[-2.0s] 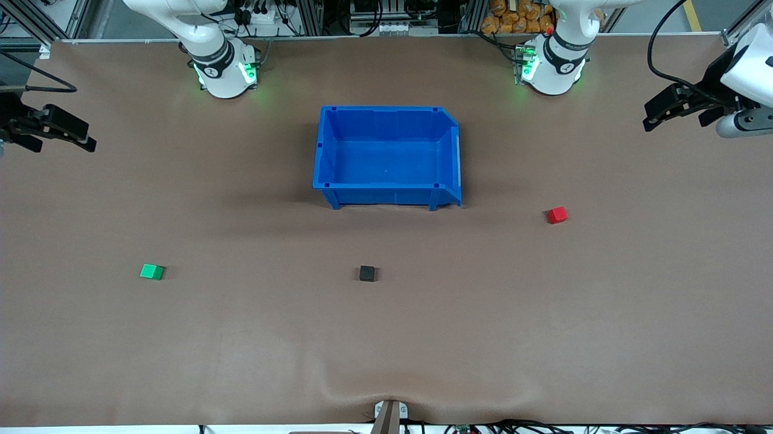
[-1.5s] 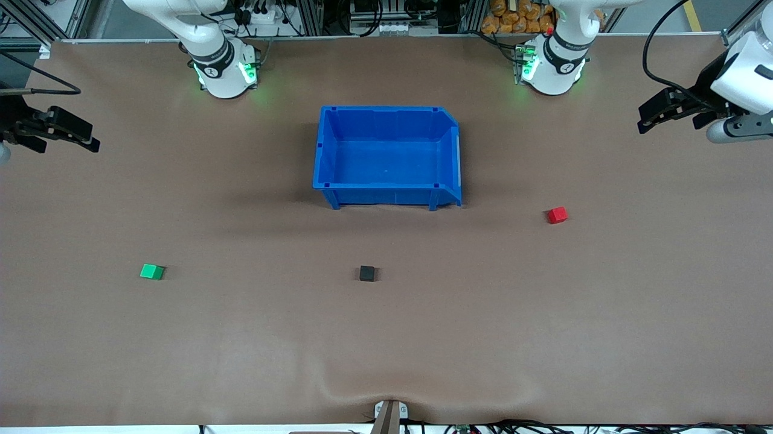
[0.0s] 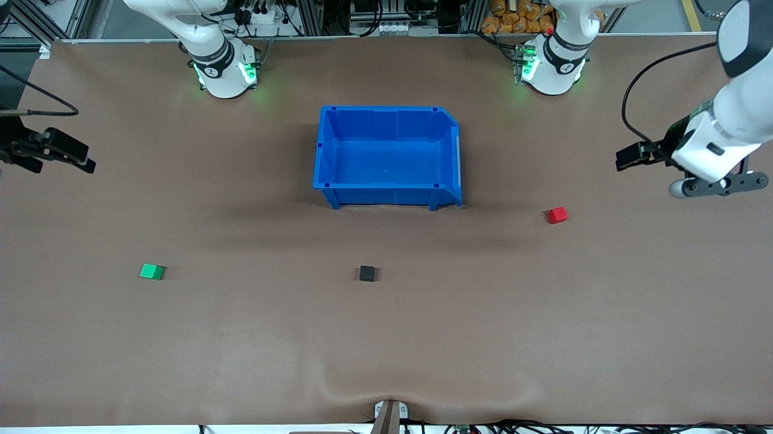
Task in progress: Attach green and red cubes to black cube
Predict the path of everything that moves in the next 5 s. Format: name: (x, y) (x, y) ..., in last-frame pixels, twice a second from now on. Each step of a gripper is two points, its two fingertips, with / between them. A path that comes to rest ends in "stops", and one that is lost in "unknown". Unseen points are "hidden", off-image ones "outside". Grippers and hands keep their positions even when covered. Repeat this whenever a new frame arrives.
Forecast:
red cube: (557, 216) (557, 216) (557, 216) (557, 216) (557, 216) (557, 216) (557, 216) (555, 218) (545, 227) (528, 243) (511, 259)
robot's left gripper: (622, 171)/(668, 165) (606, 197)/(648, 192) (586, 211)/(623, 206) (567, 222)/(600, 217) (558, 228)/(585, 223) (552, 225)/(575, 220) (556, 221)/(575, 217) (555, 223)/(568, 218) (554, 237)/(565, 230) (547, 258)/(557, 249) (514, 270)/(523, 259)
robot's right gripper: (45, 170)/(93, 170) (53, 179)/(100, 179) (56, 192)/(103, 192) (57, 193)/(104, 193) (59, 195)/(106, 195) (72, 202)/(116, 202) (89, 223)/(127, 227) (102, 253)/(135, 260) (117, 264)/(148, 265) (135, 263)/(164, 267) (134, 264)/(163, 269)

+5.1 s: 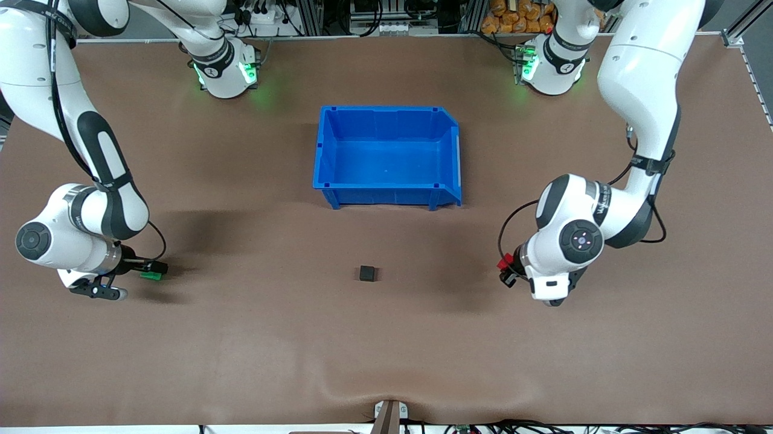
red cube: (507, 263) (477, 266) (435, 262) (416, 269) (403, 272) (398, 274) (388, 274) (384, 276) stops
green cube: (152, 272) (150, 272) (157, 275) (189, 289) (228, 290) (270, 286) hidden (312, 280) (340, 276) (353, 277) (356, 277)
robot's left gripper: (509, 272)/(518, 261) (480, 276)/(487, 264) (439, 269)/(445, 257) (420, 273)/(424, 260) (407, 278)/(409, 265) (400, 280)/(400, 267) (388, 280)/(388, 267) (386, 283)/(386, 269) (388, 290)/(387, 263) (399, 299)/(398, 266) (414, 304)/(414, 269)
robot's right gripper: (134, 264)/(163, 269) (144, 265)/(158, 267) (150, 270)/(163, 268) (179, 288)/(191, 279) (216, 295)/(225, 281) (258, 291)/(263, 277) (277, 293)/(281, 278) (292, 288)/(296, 274) (331, 277)/(334, 264) (340, 286)/(343, 272) (349, 282)/(352, 267)

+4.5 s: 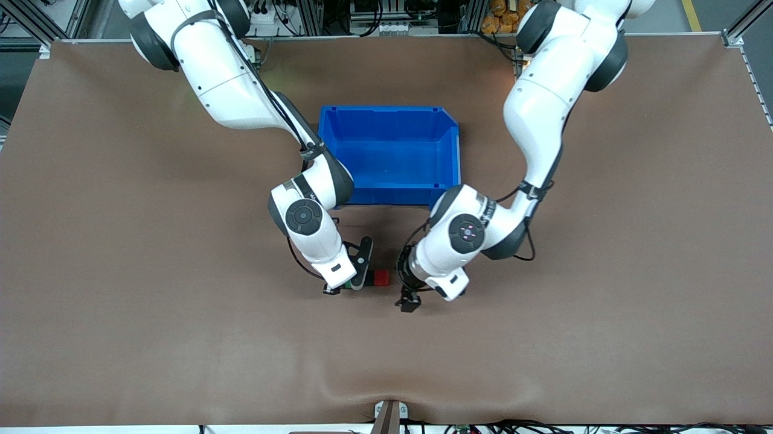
robot's left gripper: (401, 300)/(400, 267) (414, 303)/(415, 268) (447, 294)/(455, 256) (499, 271)/(515, 234) (559, 240)/(589, 211) (588, 209)/(628, 191) (622, 181)/(666, 166) (635, 168)/(683, 158) (634, 139)/(685, 133) (648, 122)/(700, 115) (648, 130)/(701, 123)
robot's right gripper: (340, 286)/(344, 273) (349, 282)/(353, 266) (337, 294)/(346, 263) (233, 307)/(257, 274) (90, 279)/(132, 253) (47, 212)/(97, 198) (31, 159)/(84, 153) (28, 139)/(80, 135) (23, 145)/(73, 142) (19, 149)/(68, 151) (29, 154)/(78, 158)

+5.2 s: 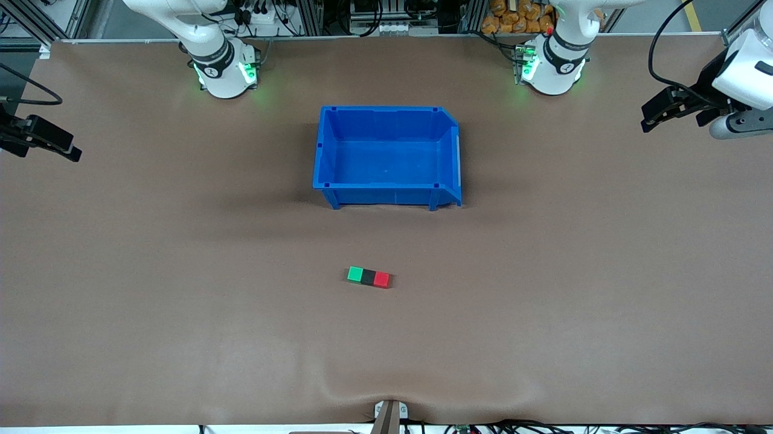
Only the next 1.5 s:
robot's right gripper: (30, 154)/(79, 158) (30, 153)/(79, 157) (44, 155)/(92, 156) (46, 155)/(95, 156)

